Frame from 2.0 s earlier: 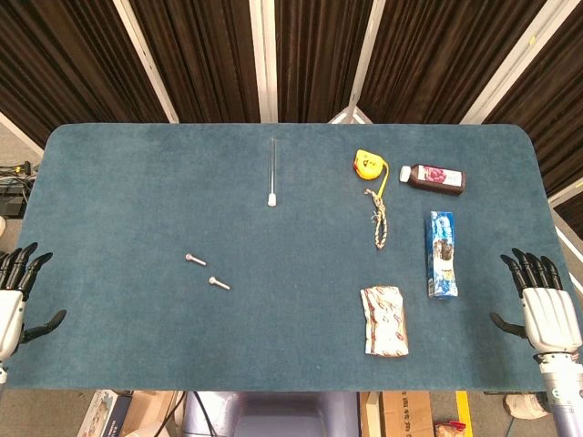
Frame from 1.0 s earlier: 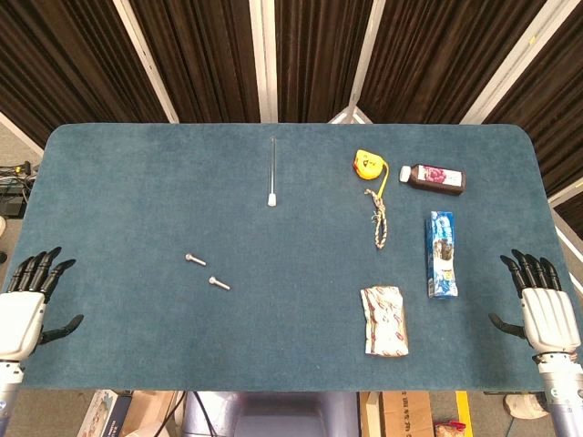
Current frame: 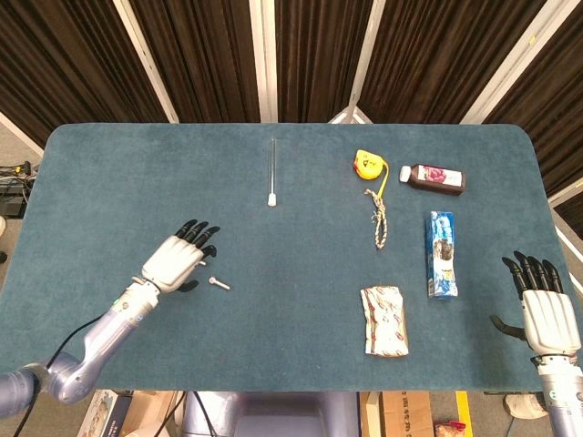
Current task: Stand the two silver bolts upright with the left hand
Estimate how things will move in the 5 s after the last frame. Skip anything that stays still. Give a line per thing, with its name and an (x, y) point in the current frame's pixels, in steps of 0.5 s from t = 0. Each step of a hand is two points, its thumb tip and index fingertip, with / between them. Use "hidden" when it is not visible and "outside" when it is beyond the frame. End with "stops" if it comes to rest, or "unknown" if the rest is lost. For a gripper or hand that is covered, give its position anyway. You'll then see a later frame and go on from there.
silver bolt: (219, 283) (219, 283) (219, 283) (219, 283) (219, 283) (219, 283) (221, 284) (225, 285) (228, 280) (230, 272) (238, 272)
left hand: (197, 282)/(215, 254) (214, 294)/(228, 272) (220, 295)/(233, 277) (222, 292)/(232, 279) (222, 290)/(229, 282) (222, 290)/(228, 282) (223, 289)/(228, 283) (225, 289)/(228, 282) (225, 282)/(227, 276) (229, 276)/(230, 269) (236, 276)/(238, 269)

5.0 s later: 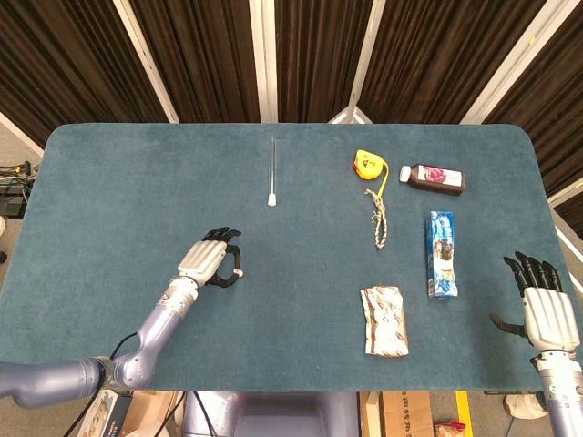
left hand: (236, 276)/(238, 269) (236, 280)/(243, 259) (210, 267)/(219, 243) (169, 264)/(179, 243) (195, 267)/(202, 251) (200, 266)/(208, 256) (199, 265)/(206, 257) (199, 265)/(205, 259) (201, 266)/(206, 260) (203, 265)/(206, 258) (197, 261)/(198, 254)

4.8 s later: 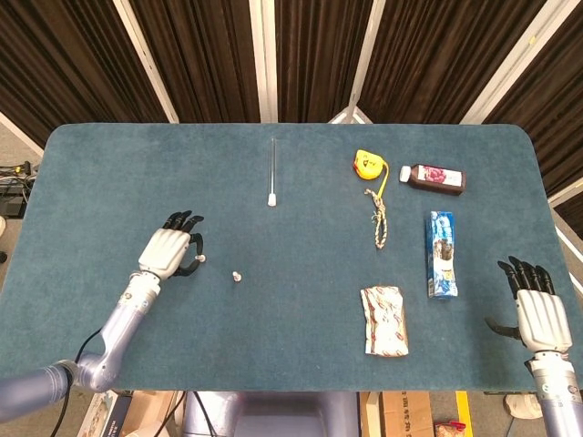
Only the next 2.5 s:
left hand: (198, 261)/(200, 254) (196, 260)/(196, 253) (196, 264)/(201, 248) (200, 265)/(213, 231) (98, 290)/(99, 250) (60, 311)/(55, 269)

